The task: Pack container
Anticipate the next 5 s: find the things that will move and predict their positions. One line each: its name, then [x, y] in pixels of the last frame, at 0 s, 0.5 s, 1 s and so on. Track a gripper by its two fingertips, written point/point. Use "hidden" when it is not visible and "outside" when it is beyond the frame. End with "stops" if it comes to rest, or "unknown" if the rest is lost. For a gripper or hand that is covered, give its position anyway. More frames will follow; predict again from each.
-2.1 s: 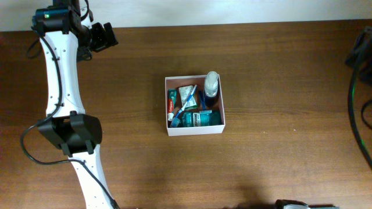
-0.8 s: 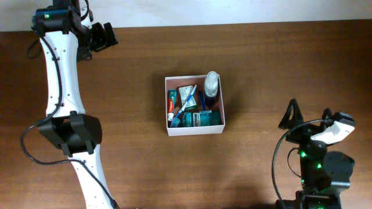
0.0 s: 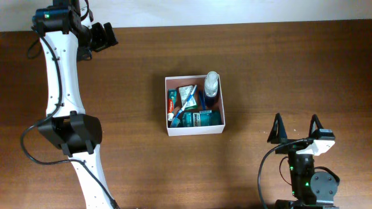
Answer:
robot's left gripper: [92, 54]/[117, 42] [92, 54]/[117, 42] [92, 54]/[117, 42] [92, 54]/[117, 42] [92, 54]/[117, 42] [92, 54]/[117, 42] [92, 54]/[117, 42] [92, 54]/[117, 42] [90, 54]/[116, 43] [64, 56]/[98, 47] outside/[48, 88]
robot's right gripper: [278, 114]/[310, 116] [279, 117]/[311, 118] [276, 119]/[307, 120] [272, 122]/[301, 124] [269, 125]/[299, 126] stops

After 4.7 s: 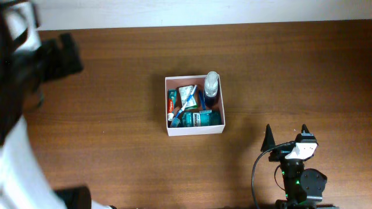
robot's left gripper: [32, 62]/[76, 51] outside/[39, 138] [4, 187]/[61, 172] [50, 136]/[92, 129] [71, 126]/[108, 124] [80, 127]/[116, 127] [90, 127]/[123, 128] [91, 135]/[121, 132] stops

